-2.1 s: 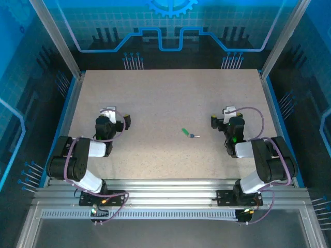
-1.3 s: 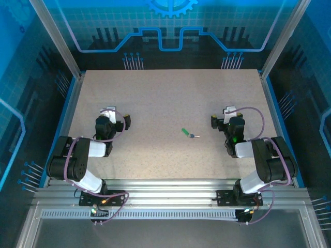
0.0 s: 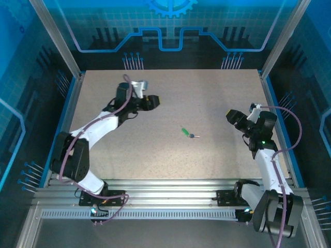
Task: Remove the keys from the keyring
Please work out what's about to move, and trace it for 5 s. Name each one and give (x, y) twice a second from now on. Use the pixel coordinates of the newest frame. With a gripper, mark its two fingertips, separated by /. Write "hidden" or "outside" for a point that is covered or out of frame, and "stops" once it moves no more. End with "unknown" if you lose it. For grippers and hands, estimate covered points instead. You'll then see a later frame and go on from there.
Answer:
robot's left gripper: (153, 100)/(160, 100) (186, 123)/(192, 126) (187, 131)/(192, 136) (181, 135)/(187, 139) (169, 137)/(176, 141) (166, 138)/(174, 141) (166, 138)/(174, 141) (165, 138)/(173, 141) (165, 137)/(173, 140) (163, 137)/(170, 140) (162, 137)/(170, 139)
robot's right gripper: (228, 112)/(235, 116) (223, 120)/(230, 124) (213, 126)/(219, 128) (201, 126)/(206, 127) (188, 127)/(194, 126) (185, 131)/(191, 130) (186, 135)/(190, 134) (184, 136)/(191, 134) (187, 136)/(194, 133) (185, 138)/(191, 135) (183, 137)/(191, 134)

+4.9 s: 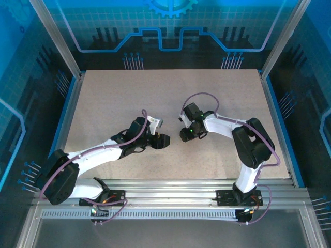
robot's right gripper: (184, 138)/(191, 135) (184, 135)/(191, 132) (190, 137)/(196, 134) (190, 140)/(197, 137) (182, 136)/(189, 133) (185, 134)/(193, 131) (179, 138)/(187, 135) (180, 137)/(187, 133) (185, 138)/(193, 134) (185, 139)/(192, 134) (181, 137)/(186, 135)

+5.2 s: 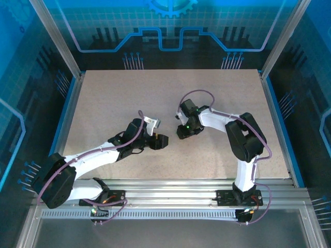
keyring with key and green tag: hidden (182, 136) (176, 136) (175, 136) (175, 136) (175, 136) hidden (175, 136) (175, 136) (175, 136) (172, 128)
robot's right gripper: (181, 137)/(186, 135) (178, 136)/(184, 135) (169, 135)/(175, 135) (171, 130)/(178, 127) (169, 133)/(175, 130) (170, 136)/(175, 133) (171, 138)/(178, 134) (174, 137)/(180, 133) (174, 138)/(178, 135) (175, 138)/(178, 136) (176, 138)/(176, 137)

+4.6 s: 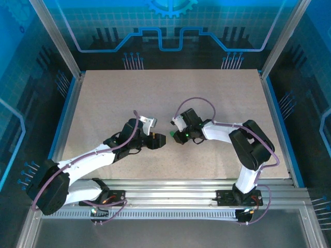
keyring with key and green tag: (175, 136) (172, 126) (169, 117) (169, 119) (169, 119) (169, 118) (169, 115) (169, 115) (167, 113) (164, 112) (164, 114)
robot's left gripper: (159, 136)/(166, 138) (157, 135)/(165, 137) (156, 108)/(160, 110) (162, 114)/(163, 116) (167, 115)/(168, 117) (168, 117)/(168, 117) (167, 115)/(167, 115) (166, 114)/(166, 114) (166, 112)/(166, 112) (162, 111)/(162, 111) (162, 108)/(162, 108)
robot's right gripper: (175, 138)/(177, 137) (177, 136)/(177, 136) (171, 114)/(171, 113) (170, 116)/(170, 115) (169, 115)/(169, 115) (170, 117)/(170, 116) (170, 120)/(172, 113) (175, 114)/(177, 108) (170, 112)/(172, 107) (175, 113)/(178, 107) (178, 116)/(182, 110)

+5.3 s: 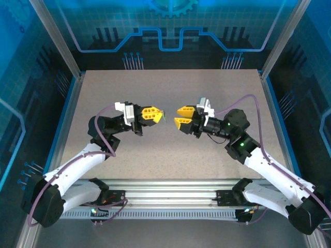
keyring with key and green tag: (164, 116) (166, 118) (167, 122) (169, 128) (170, 132) (170, 129) (171, 126) (171, 127) stops
robot's left gripper: (161, 112)/(162, 112) (164, 114)/(164, 115) (165, 118)/(165, 118) (167, 125)/(167, 125) (169, 128)/(169, 128) (169, 126)/(169, 126) (170, 121)/(170, 122) (168, 125)/(168, 125) stops
robot's right gripper: (175, 119)/(178, 112) (169, 124)/(170, 116) (169, 120)/(171, 114) (174, 124)/(177, 116) (173, 127)/(175, 122) (175, 125)/(177, 118) (178, 115)/(181, 110) (175, 128)/(177, 121) (172, 130)/(173, 122) (171, 128)/(172, 124) (171, 128)/(172, 126)

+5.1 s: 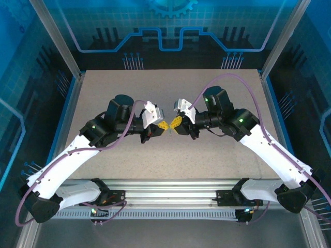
keyring with key and green tag: (170, 129) (168, 122) (167, 104) (167, 99) (167, 100) (163, 102) (163, 103) stops
robot's left gripper: (168, 127)/(168, 128) (162, 118)/(164, 124) (153, 103)/(157, 110) (153, 92)/(157, 100) (160, 88)/(161, 95) (162, 92)/(162, 96) (163, 95)/(163, 96) (161, 96)/(161, 99) (161, 98)/(161, 98) (162, 97)/(162, 97) (161, 102)/(161, 102)
robot's right gripper: (171, 128)/(172, 126) (170, 120)/(170, 120) (172, 100)/(172, 99) (170, 94)/(170, 94) (170, 96)/(170, 95) (166, 98)/(166, 98) (166, 99)/(166, 98) (165, 99)/(165, 98) (165, 99)/(165, 99) (165, 99)/(165, 98) (170, 104)/(172, 94)

